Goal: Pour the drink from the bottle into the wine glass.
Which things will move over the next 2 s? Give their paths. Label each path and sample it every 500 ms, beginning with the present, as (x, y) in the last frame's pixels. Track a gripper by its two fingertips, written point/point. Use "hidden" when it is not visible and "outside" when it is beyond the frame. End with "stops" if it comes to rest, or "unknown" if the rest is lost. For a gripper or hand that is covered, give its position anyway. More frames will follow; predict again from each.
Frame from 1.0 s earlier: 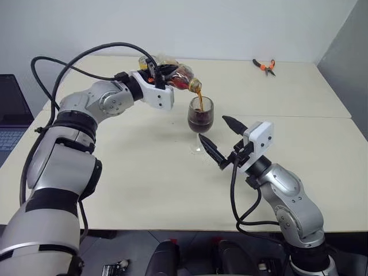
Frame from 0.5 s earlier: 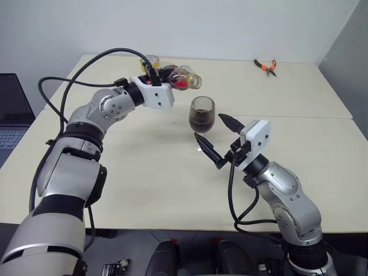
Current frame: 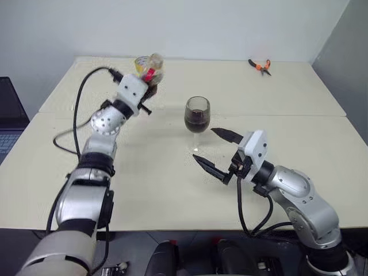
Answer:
clear plastic drink bottle with red label: (151, 78) (127, 101) (127, 106) (128, 109) (130, 113)
left gripper: (141, 75)/(157, 86) (117, 102)/(135, 103) (112, 112)/(133, 114) (108, 121)/(133, 124) (105, 130)/(132, 134)
right gripper: (193, 155)/(211, 129) (184, 150)/(202, 123) (192, 151)/(211, 128) (202, 154)/(222, 134) (212, 158)/(232, 140)

